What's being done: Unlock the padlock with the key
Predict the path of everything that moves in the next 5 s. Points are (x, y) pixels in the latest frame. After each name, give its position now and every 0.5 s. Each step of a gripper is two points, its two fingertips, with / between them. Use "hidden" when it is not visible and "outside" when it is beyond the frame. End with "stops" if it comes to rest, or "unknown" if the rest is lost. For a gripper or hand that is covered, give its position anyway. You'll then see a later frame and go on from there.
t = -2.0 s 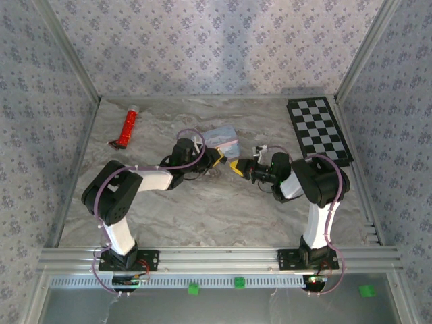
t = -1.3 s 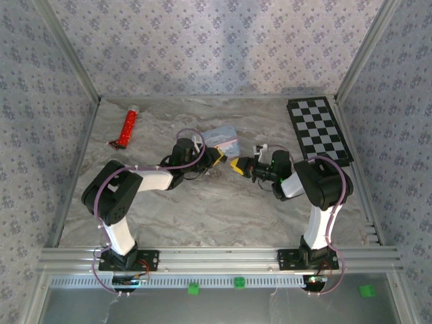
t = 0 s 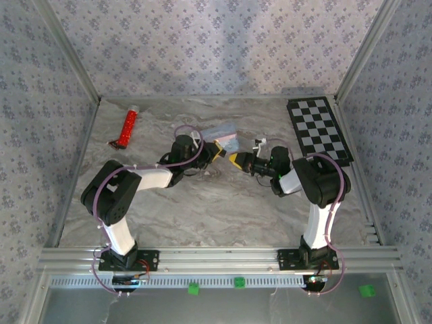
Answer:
light blue tin box: (220, 139) (220, 137) (220, 138) (222, 142) (224, 146) (226, 147) (228, 146) (227, 146) (226, 147) (225, 146) (224, 145)
small black padlock: (221, 153) (221, 150) (222, 151) (223, 155) (223, 159) (225, 163) (226, 165) hidden hidden hidden hidden
small silver key: (228, 157) (228, 153) (229, 155) (229, 160) (228, 165) (227, 168) (229, 168) (234, 169) (240, 172) (242, 173) (243, 174)
robot's left gripper: (221, 151)/(221, 149) (220, 148)/(221, 147) (221, 149)/(222, 148) (223, 155)/(224, 154) (224, 158)/(226, 156) (227, 161)/(229, 160) (230, 166)/(233, 164) (229, 164)/(232, 161) (223, 170)/(229, 166) (222, 160)/(231, 162) (221, 161)/(231, 164)
robot's right gripper: (230, 158)/(230, 158) (230, 155)/(230, 155) (230, 156)/(230, 156) (232, 163)/(232, 163) (232, 167)/(232, 167) (228, 169)/(228, 170) (233, 170)/(233, 170) (233, 170)/(233, 170) (242, 173)/(242, 173) (246, 176)/(246, 176) (246, 176)/(246, 176)

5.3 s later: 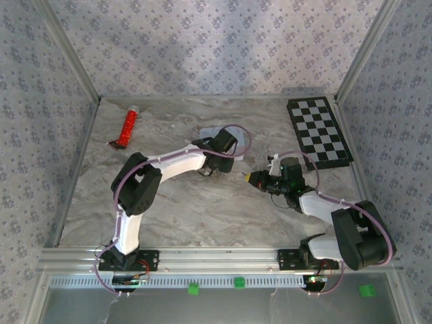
small silver key: (244, 175) (244, 175) (244, 175) (244, 175) (243, 175) (241, 177) (237, 179) (236, 178) (233, 173) stops
robot's left gripper: (217, 162)/(227, 165) (214, 166)/(225, 166) (217, 163)/(226, 163) (221, 162)/(228, 162) (224, 161)/(228, 161) (226, 164)/(228, 164) (227, 166)/(229, 165) (228, 165)/(229, 163) stops
robot's right gripper: (247, 178)/(247, 178) (247, 178)/(247, 178) (247, 178)/(247, 179) (246, 178)/(246, 178) (245, 179)/(246, 179) (242, 181)/(242, 181) (239, 181)/(239, 181) (238, 181)/(238, 181) (235, 175)/(235, 175) stops

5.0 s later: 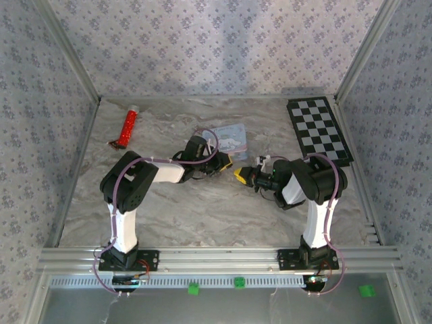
small black padlock: (229, 162) (229, 162) (229, 162) (229, 161) (229, 158) (229, 156) (229, 154) stops
small silver key: (233, 170) (233, 170) (232, 169) (232, 168) (232, 164) (234, 161) (234, 158) stops
robot's left gripper: (230, 163)/(231, 162) (230, 163)/(231, 162) (230, 163)/(231, 161) (230, 162)/(231, 160) (230, 158)/(231, 156) (230, 156)/(231, 154) (230, 153)/(231, 152) stops
robot's right gripper: (235, 172)/(235, 173) (235, 172)/(235, 172) (235, 171)/(235, 171) (235, 170)/(235, 170) (234, 166)/(235, 166) (236, 162)/(236, 162) (236, 160)/(236, 160) (236, 157)/(236, 157) stops

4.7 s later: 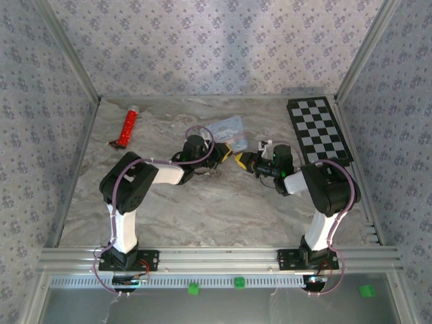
small black padlock: (229, 153) (229, 151) (229, 150) (230, 150) (232, 152) (232, 153) (232, 154) (232, 156) (231, 158) (230, 161) (229, 161)
small silver key: (234, 156) (234, 155) (234, 154) (234, 153) (236, 155) (235, 155) (235, 156) (234, 158) (234, 161) (233, 165) (232, 165)
robot's left gripper: (231, 152)/(231, 150) (229, 149)/(230, 147) (230, 147)/(230, 146) (231, 148)/(232, 147) (233, 151)/(234, 150) (233, 152)/(233, 150) (232, 152)/(233, 150) (233, 158)/(234, 156) (231, 162)/(232, 160) stops
robot's right gripper: (236, 158)/(236, 158) (235, 154)/(235, 154) (235, 153)/(235, 153) (237, 154)/(237, 154) (238, 154)/(239, 155) (238, 156)/(238, 156) (235, 155)/(235, 156) (238, 158)/(239, 162) (238, 163)/(239, 167) (235, 168)/(235, 171) (234, 167)/(234, 167)

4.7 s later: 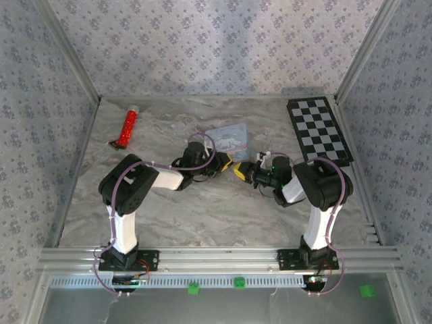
light blue tin box: (228, 144) (227, 144) (227, 144) (229, 146) (228, 148) (223, 150) (221, 152) stops
small black padlock: (229, 162) (229, 161) (228, 161) (226, 165) (224, 168) (219, 169) (218, 172) (217, 172) (215, 173) (215, 173) (218, 176)
small silver key: (233, 166) (232, 164) (231, 164) (230, 167) (228, 172) (222, 184) (221, 183) stops
robot's left gripper: (231, 161)/(232, 160) (230, 159)/(231, 157) (230, 160)/(231, 159) (231, 164)/(232, 163) (226, 167)/(228, 166) (220, 167)/(222, 166) (218, 170)/(219, 168) stops
robot's right gripper: (234, 168)/(234, 169) (233, 164)/(233, 165) (233, 166)/(233, 166) (234, 165)/(235, 169) (230, 169)/(237, 166) (223, 185)/(229, 178) (223, 185)/(228, 179) (222, 180)/(226, 175) (220, 178)/(222, 174) (220, 177)/(221, 176) (221, 180)/(221, 180)

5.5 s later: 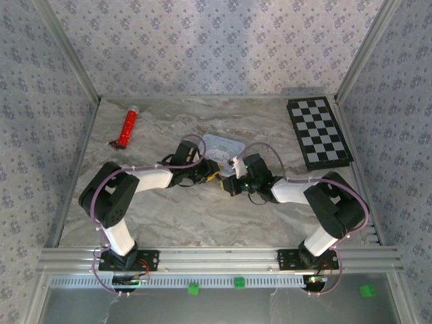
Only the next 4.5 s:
light blue tin box: (221, 154) (220, 154) (219, 154) (223, 152) (227, 150) stops
small black padlock: (218, 177) (220, 176) (223, 176) (228, 175) (234, 174) (236, 175) (234, 176) (233, 176) stops
small silver key: (219, 182) (221, 181) (223, 181) (228, 180) (233, 179) (234, 180) (233, 182) stops
robot's left gripper: (216, 174)/(219, 170) (204, 174)/(211, 168) (190, 154)/(201, 146) (198, 157)/(209, 151) (204, 158)/(215, 152) (207, 161)/(218, 154) stops
robot's right gripper: (222, 184)/(222, 184) (223, 184)/(224, 184) (225, 182)/(225, 182) (230, 175)/(231, 175) (238, 178)/(238, 178) (239, 179)/(240, 180) (239, 175)/(243, 177) (232, 173)/(238, 173) (230, 171)/(235, 171) (229, 171)/(231, 172)

